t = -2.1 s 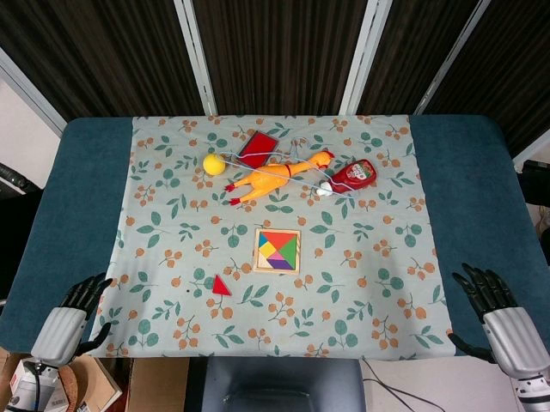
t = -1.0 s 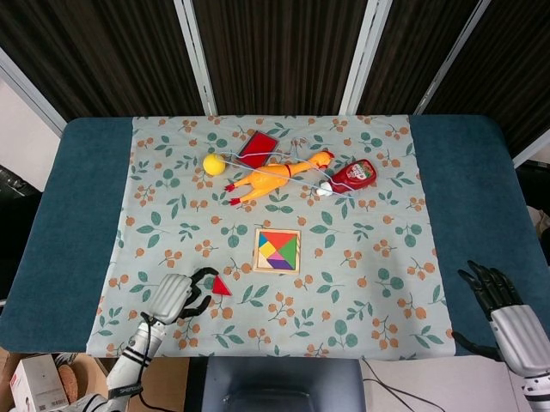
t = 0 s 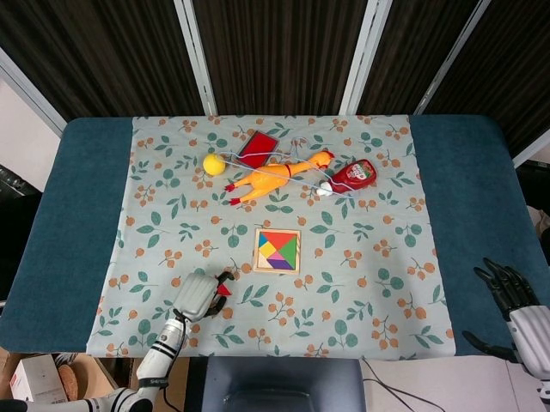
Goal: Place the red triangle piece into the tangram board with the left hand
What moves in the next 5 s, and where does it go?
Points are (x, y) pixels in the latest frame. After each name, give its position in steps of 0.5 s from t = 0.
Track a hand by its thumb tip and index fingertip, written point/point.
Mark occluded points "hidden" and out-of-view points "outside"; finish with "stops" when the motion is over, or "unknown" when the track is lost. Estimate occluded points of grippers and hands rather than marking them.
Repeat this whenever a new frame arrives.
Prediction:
red triangle piece: (220, 287) (220, 286) (225, 281) (238, 270) (253, 261) (266, 263) stops
left robot hand: (224, 297)/(234, 278) (221, 295)/(228, 281) (226, 289)/(231, 278) (240, 278)/(245, 267) (255, 268)/(260, 257) (267, 270)/(272, 258) (266, 271)/(270, 260) (265, 270)/(269, 259) (266, 270)/(270, 258) (267, 270)/(272, 256) (266, 270)/(273, 252)

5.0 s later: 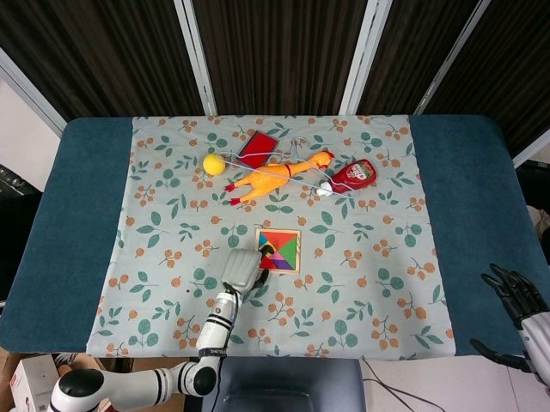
left robot hand: (266, 270)/(273, 252) (266, 275)/(273, 257) (265, 275)/(271, 260) (264, 275)/(270, 261) (263, 277)/(270, 261) (260, 281)/(267, 264) (261, 281)/(269, 264) (263, 280)/(270, 261) (268, 281)/(277, 257) (266, 280)/(273, 265) (261, 282)/(269, 264)

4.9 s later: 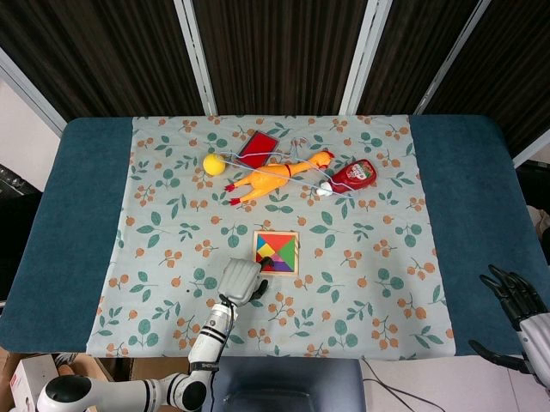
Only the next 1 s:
left robot hand: (266, 281)/(273, 265) (242, 288)/(253, 260) (146, 323)/(149, 283)

